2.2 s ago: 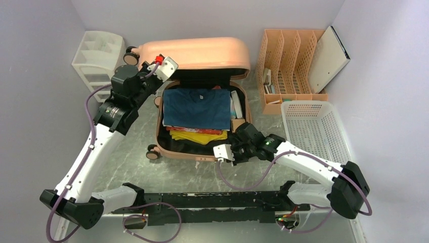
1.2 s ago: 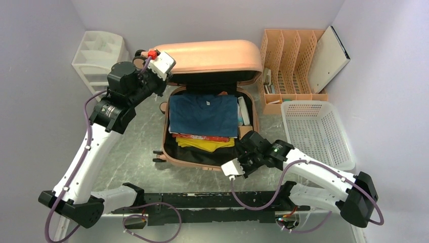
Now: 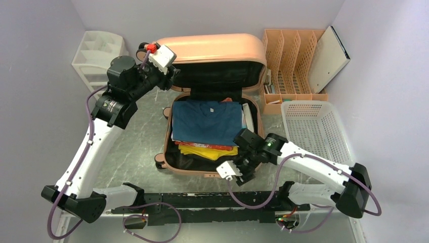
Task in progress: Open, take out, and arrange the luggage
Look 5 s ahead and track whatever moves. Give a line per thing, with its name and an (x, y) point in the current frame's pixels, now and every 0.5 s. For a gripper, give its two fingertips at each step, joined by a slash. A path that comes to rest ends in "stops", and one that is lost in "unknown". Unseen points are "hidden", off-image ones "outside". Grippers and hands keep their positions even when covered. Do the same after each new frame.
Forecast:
pink hard-shell suitcase: (211, 105) (211, 104) (212, 103) (212, 109) (212, 110) (212, 113) (212, 116) (212, 117) (212, 118) (212, 120) (212, 127)
robot's left gripper: (171, 61)/(181, 70) (170, 60)/(182, 71) (175, 59)/(185, 70) (178, 79)/(185, 91) (175, 82)/(184, 96) (174, 87)/(182, 101) (177, 95)/(183, 112) (176, 95)/(183, 112) (175, 95)/(182, 111) (176, 102)/(182, 119) (177, 136)/(179, 154)
robot's right gripper: (238, 183)/(231, 172) (211, 182)/(206, 172) (210, 177)/(209, 177) (215, 181)/(214, 179) (216, 183)/(214, 181) (214, 184)/(212, 182) (217, 186)/(214, 184) (221, 190)/(210, 178) (215, 152)/(207, 124) (266, 51)/(298, 35) (265, 54)/(285, 48)

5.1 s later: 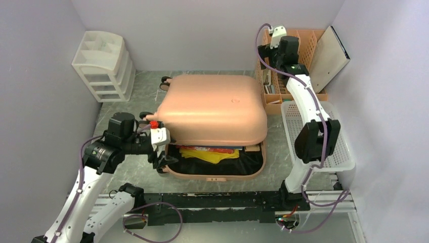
pink hard-shell suitcase: (212, 128) (212, 132) (210, 132) (210, 132) (210, 132) (209, 134) (208, 137) stops
orange file organizer with white panel: (298, 69) (298, 69) (297, 69) (295, 69) (290, 70) (273, 70) (256, 69) (249, 69) stops
white perforated basket: (317, 136) (317, 136) (317, 136) (317, 137) (318, 146) stops
robot's left gripper: (176, 140)/(178, 158) (172, 148)/(171, 173) (158, 87)/(173, 105) (162, 82)/(177, 96) (165, 87)/(180, 101) (166, 89)/(181, 104) (165, 87)/(180, 101) (166, 72)/(181, 86) (175, 66)/(190, 80) (169, 75)/(185, 89) (152, 79)/(169, 91)
robot's right gripper: (262, 59)/(282, 54) (257, 70)/(273, 68) (255, 83)/(265, 82) (255, 84)/(255, 84) (245, 83)/(246, 83) (235, 87)/(235, 87) (218, 86)/(220, 85) (217, 74)/(229, 65) (307, 38)/(329, 37) (293, 82)/(304, 83) (273, 80)/(282, 80)

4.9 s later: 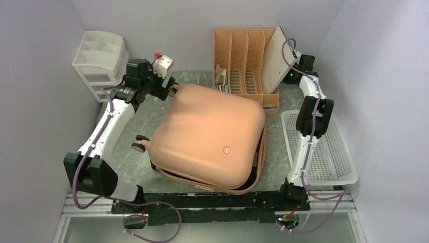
pink hard-shell suitcase: (207, 138) (207, 138) (207, 140) (207, 141) (207, 141) (207, 141) (208, 141) (210, 139) (212, 135) (215, 127) (215, 121)
orange file organizer with white panel: (249, 69) (243, 69) (227, 69) (220, 69) stops
robot's left gripper: (152, 78)/(169, 89) (151, 79)/(168, 91) (157, 85)/(172, 100) (159, 93)/(171, 110) (148, 104)/(157, 127) (132, 128)/(137, 151) (141, 141)/(141, 163) (148, 146)/(148, 153) (150, 102)/(155, 114) (152, 70)/(160, 81) (150, 58)/(163, 71)
robot's right gripper: (274, 80)/(283, 80) (266, 79)/(275, 79) (252, 78)/(261, 78) (266, 77)/(278, 76) (268, 99)/(283, 85) (259, 116)/(272, 99) (259, 116)/(273, 100) (260, 117)/(273, 100) (269, 114)/(282, 89) (267, 107)/(279, 79) (269, 83)/(289, 65)

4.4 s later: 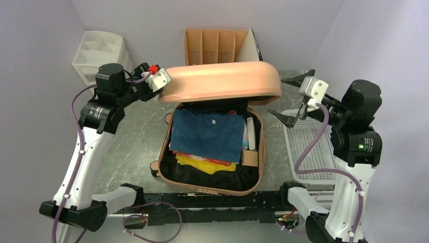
pink hard-shell suitcase: (214, 128) (215, 122) (215, 116) (214, 111) (213, 105) (212, 101) stops
white perforated basket: (318, 147) (318, 147) (318, 147) (318, 147) (318, 147) (318, 147) (318, 147) (318, 147) (318, 147) (318, 145) (313, 133)
robot's left gripper: (152, 72)/(160, 83) (151, 61)/(162, 72) (141, 47)/(164, 59) (138, 45)/(161, 55) (121, 49)/(147, 56) (116, 70)/(143, 79) (136, 108)/(154, 125) (147, 127)/(161, 146) stops
robot's right gripper: (267, 108)/(280, 80) (269, 87)/(287, 68) (269, 68)/(289, 57) (275, 53)/(281, 50) (257, 48)/(267, 43) (247, 52)/(264, 44) (265, 89)/(285, 73) (277, 125)/(296, 113) (282, 133)/(299, 124) (281, 138)/(285, 136) (280, 126)/(282, 126)

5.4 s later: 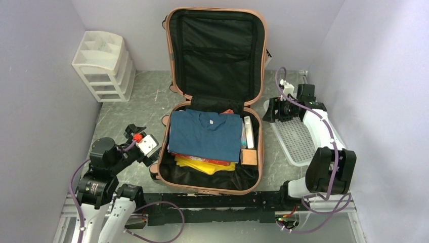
white perforated basket: (304, 130) (304, 129) (292, 132) (292, 139) stops
robot's left gripper: (147, 128)/(161, 146) (147, 128)/(162, 146) (147, 127)/(161, 146) (150, 123)/(163, 141) (160, 116)/(163, 139) (165, 134)/(163, 156) (178, 133)/(174, 154) (179, 142)/(173, 161) (177, 147)/(175, 154) (178, 147)/(178, 147) (187, 139)/(187, 139)
robot's right gripper: (263, 119)/(274, 117) (285, 132)/(294, 129) (272, 143)/(279, 138) (267, 139)/(276, 130) (250, 139)/(253, 123) (229, 160)/(224, 142) (228, 166)/(224, 148) (228, 159)/(227, 145) (230, 161)/(229, 155) (229, 148)/(229, 148) (231, 117)/(231, 116)

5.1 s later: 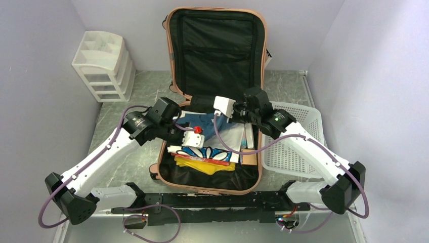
folded blue shirt: (205, 126) (218, 131) (234, 136) (253, 137) (263, 136) (275, 136) (283, 140) (287, 142) stops
robot's left gripper: (190, 141)/(190, 141) (212, 149)/(212, 149) (246, 158)/(246, 158) (269, 158)/(269, 158) (286, 160)/(286, 160) (297, 162)/(297, 162) (302, 169)/(302, 169) (309, 165)/(312, 180) (300, 143)/(303, 159) (224, 92)/(231, 110) (188, 107)/(190, 129)
robot's right gripper: (229, 110)/(229, 110) (240, 102)/(240, 102) (262, 106)/(262, 105) (281, 109)/(281, 109) (288, 110)/(288, 110) (297, 113)/(297, 113) (303, 119)/(303, 119) (303, 121)/(311, 108) (311, 103)/(327, 89) (280, 120)/(292, 108) (244, 125)/(247, 105)

